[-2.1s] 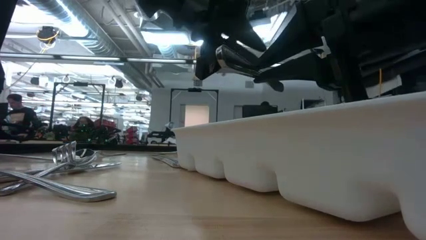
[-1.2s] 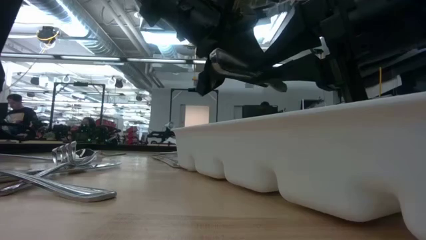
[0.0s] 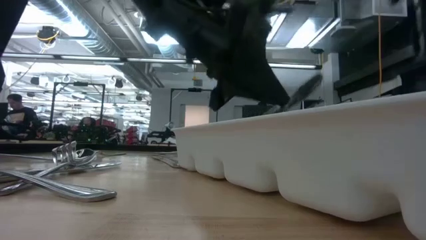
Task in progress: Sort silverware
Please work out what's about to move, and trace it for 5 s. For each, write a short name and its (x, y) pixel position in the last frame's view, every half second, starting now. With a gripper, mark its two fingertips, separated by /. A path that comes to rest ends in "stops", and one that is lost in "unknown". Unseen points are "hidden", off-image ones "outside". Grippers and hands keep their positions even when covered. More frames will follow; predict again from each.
robot's left gripper: (284, 109)/(284, 109) (288, 152)/(289, 152) (291, 132)/(300, 123) (272, 66)/(279, 54) (223, 78)/(229, 71) (214, 88)/(219, 83) (213, 89)/(218, 84) (213, 89)/(218, 84) (213, 89)/(218, 84) (212, 90)/(217, 85) (193, 100)/(198, 97)
robot's right gripper: outside outside outside outside (319, 49)/(321, 51) (301, 101)/(308, 104) (284, 146)/(292, 148) (286, 159)/(295, 160) (291, 163)/(294, 164) (291, 160)/(291, 160) (282, 140)/(282, 141)

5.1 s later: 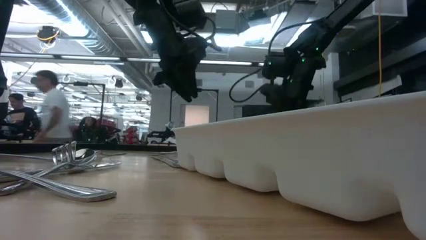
silver spoon: hidden hidden (306, 75) (345, 67) (329, 101) hidden hidden hidden hidden hidden hidden
silver fork: (66, 155) (66, 155) (66, 155) (66, 155) (66, 155) (66, 155) (66, 155) (66, 155) (66, 155) (51, 155) (27, 156)
robot's left gripper: (189, 102)/(194, 99) (168, 106)/(170, 105) (151, 108)/(153, 106) (155, 113)/(158, 111) (169, 109)/(173, 106) (170, 107)/(173, 105) (145, 108)/(150, 106) (125, 118)/(131, 117) (106, 137)/(113, 139) (90, 154)/(97, 156) (87, 164)/(91, 165)
robot's right gripper: (279, 135)/(279, 135) (270, 99)/(270, 99) (305, 75)/(305, 75) (354, 74)/(353, 74) (347, 108)/(346, 108) (353, 110)/(341, 113) (355, 103)/(346, 106) (307, 74)/(306, 75) (315, 70)/(314, 70) (326, 56)/(325, 56) (326, 39)/(326, 39)

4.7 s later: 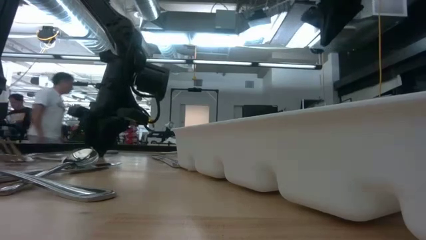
silver fork: (99, 155) (104, 152) (140, 117) (192, 59) (212, 29) (218, 43) (226, 72) (233, 102) hidden hidden hidden
robot's left gripper: (85, 163)/(92, 165) (90, 162)/(90, 162) (137, 122)/(137, 122) (205, 60)/(205, 60) (215, 32)/(215, 32) (225, 23)/(225, 23) (232, 74)/(232, 74) (247, 97)/(247, 97) (246, 133)/(243, 137) (263, 102)/(257, 114) (238, 74)/(238, 79)
robot's right gripper: (326, 44)/(325, 44) (328, 36)/(327, 36) (334, 23)/(333, 24) (329, 25)/(329, 25) (304, 2)/(304, 3) outside (281, 8)/(280, 9) (270, 33)/(270, 34) (259, 27)/(259, 28) (260, 21)/(260, 23) (267, 24)/(267, 25)

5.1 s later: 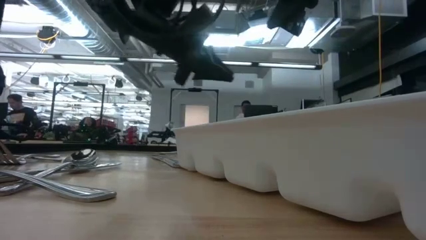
silver table knife: (166, 161) (166, 161) (166, 161) (166, 161) (166, 161) (166, 161) (166, 161) (166, 161) (156, 161) (150, 160) (152, 160)
robot's left gripper: (232, 76)/(232, 79) (197, 110)/(203, 105) (182, 111)/(191, 105) (182, 109)/(191, 104) (148, 115)/(160, 114) (162, 154)/(172, 153) (160, 155)/(171, 154) (156, 166)/(167, 166) (148, 166)/(150, 166) (155, 155)/(156, 155) (156, 153)/(157, 153)
robot's right gripper: (271, 25)/(271, 26) (284, 53)/(284, 53) (288, 61)/(288, 62) (288, 61)/(288, 62) (295, 65)/(295, 65) stops

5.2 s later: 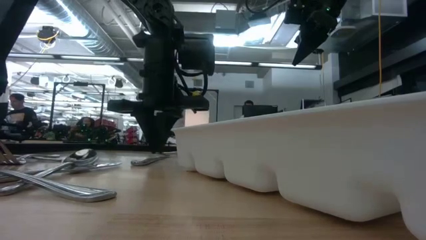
silver table knife: (152, 160) (152, 160) (147, 160) (143, 160) (149, 158) (159, 155) (170, 154) (167, 152) (166, 151) (166, 154) (166, 159)
robot's left gripper: (155, 153)/(160, 153) (152, 158)/(162, 159) (139, 162)/(149, 163) (145, 163)/(147, 163) (152, 159)/(156, 159) (164, 154)/(168, 154) (179, 151)/(183, 150) (180, 149)/(183, 147) (180, 142)/(183, 140) (179, 149)/(182, 148) (184, 150)/(187, 149)

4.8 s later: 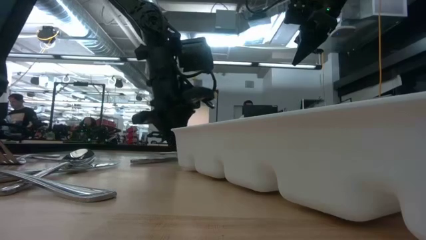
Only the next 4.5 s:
silver table knife: (166, 159) (166, 159) (161, 159) (142, 157) (138, 157) (138, 157) (145, 154) (157, 146) (185, 124) (244, 91)
robot's left gripper: (177, 151)/(180, 150) (182, 151)/(190, 148) (169, 161)/(178, 161) (139, 160)/(142, 162) (141, 161)/(142, 162) (144, 161)/(145, 161) (156, 155)/(157, 155) (162, 151)/(163, 151) (192, 125)/(193, 124) (264, 74)/(266, 72)
robot's right gripper: (294, 64)/(294, 65) (294, 64)/(294, 65) (292, 64)/(292, 64) (290, 63)/(290, 63) (291, 63)/(291, 63) (291, 63)/(291, 63) (291, 63)/(291, 63) (291, 63)/(291, 63) (297, 66)/(297, 66) (308, 71)/(308, 71)

